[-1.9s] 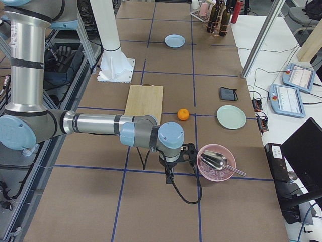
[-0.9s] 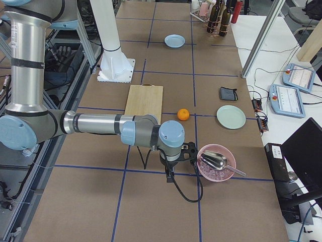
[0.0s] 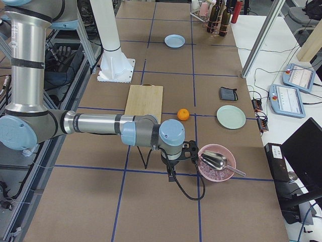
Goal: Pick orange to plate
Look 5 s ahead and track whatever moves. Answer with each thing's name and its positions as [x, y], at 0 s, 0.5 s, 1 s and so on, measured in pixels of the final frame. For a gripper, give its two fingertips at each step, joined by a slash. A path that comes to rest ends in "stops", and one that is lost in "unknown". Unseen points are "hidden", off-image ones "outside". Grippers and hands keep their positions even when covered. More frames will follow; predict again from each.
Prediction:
light blue plate: [175, 41] [175, 41] [175, 41] [175, 42] [175, 42] [176, 43] [180, 54] [182, 64] [177, 72] stops
robot's left gripper: outside [183, 7]/[179, 9] [178, 22]/[176, 25] [175, 32]/[174, 34] [176, 35]/[176, 37] [176, 36]/[176, 36] [182, 42]/[182, 42] [184, 57]/[184, 57] [180, 65]/[180, 65] [179, 65]/[179, 65] [181, 58]/[180, 61]

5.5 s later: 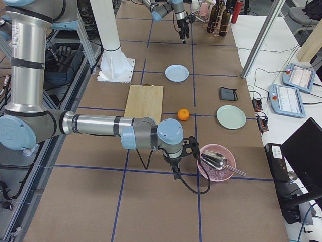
orange: [183, 114] hidden hidden hidden [183, 114] [183, 114] [183, 113] [183, 111] [182, 94] [180, 78] [179, 70]
robot's left gripper: [189, 37]/[186, 42] [195, 11]/[191, 16] outside outside stops
robot's right gripper: [172, 156]/[177, 174] [177, 132]/[181, 148] [183, 107]/[187, 121] [181, 102]/[184, 113] [181, 101]/[184, 111] [184, 106]/[187, 116] [183, 110]/[186, 120] [183, 109]/[185, 116] [186, 84]/[187, 91] [183, 69]/[183, 74] [178, 69]/[178, 74]

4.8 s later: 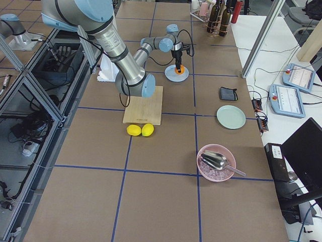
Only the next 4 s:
robot's right gripper: [180, 68]/[180, 73] [178, 69]/[177, 74] [181, 64]/[181, 70] [190, 66]/[191, 75] [195, 90]/[200, 101] [184, 128]/[192, 143] [163, 154]/[166, 171] [159, 157]/[160, 175] [159, 156]/[160, 174]

